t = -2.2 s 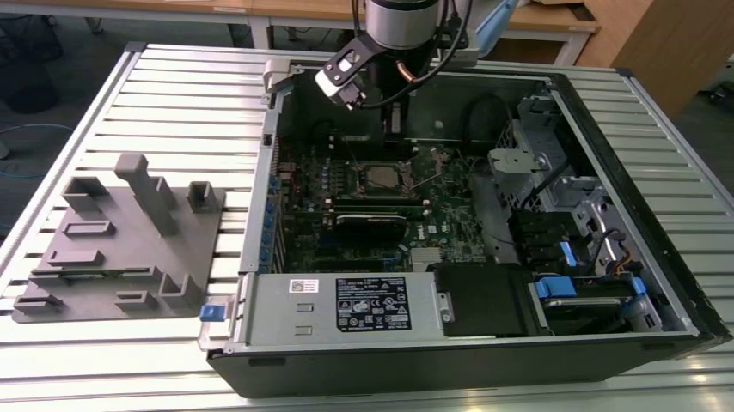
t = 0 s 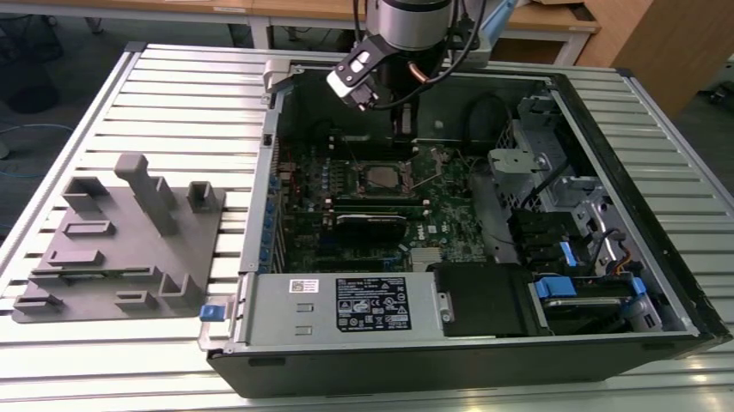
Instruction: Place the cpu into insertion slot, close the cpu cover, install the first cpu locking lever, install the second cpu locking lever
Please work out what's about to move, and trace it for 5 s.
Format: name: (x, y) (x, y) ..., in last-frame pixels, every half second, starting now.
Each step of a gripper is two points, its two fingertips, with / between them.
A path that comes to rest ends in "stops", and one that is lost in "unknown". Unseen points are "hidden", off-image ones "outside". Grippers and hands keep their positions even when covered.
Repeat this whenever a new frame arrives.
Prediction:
gripper: (399, 159)/(399, 158) (399, 159)/(399, 158) (399, 159)/(399, 158) (402, 159)/(402, 158) (408, 159)/(408, 158) (414, 159)/(414, 158) (419, 159)/(419, 158) (419, 159)/(419, 158) (422, 159)/(422, 158) (430, 159)/(430, 159) (440, 159)/(439, 159)

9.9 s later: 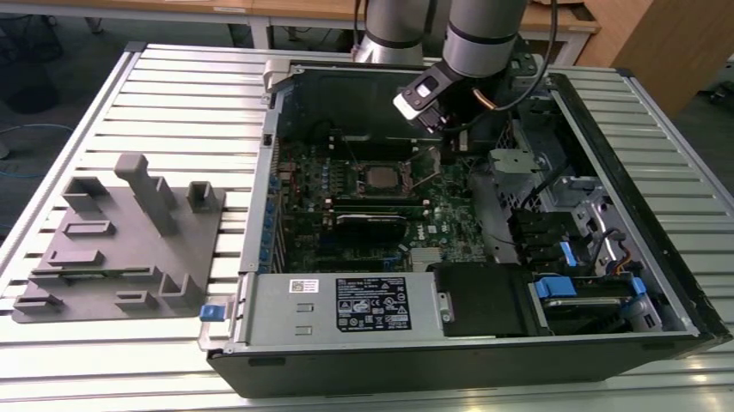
metal cpu locking lever: (429, 171) (424, 167) (418, 165) (411, 162) (404, 162) (400, 163) (399, 163) stops
gripper: (444, 171)/(444, 170) (437, 171)/(437, 171) (429, 171)/(429, 171) (420, 171)/(420, 171) (411, 171)/(411, 171) (406, 171)/(406, 171) (406, 171)/(406, 171) (406, 171)/(406, 171) (400, 172)/(400, 171) stops

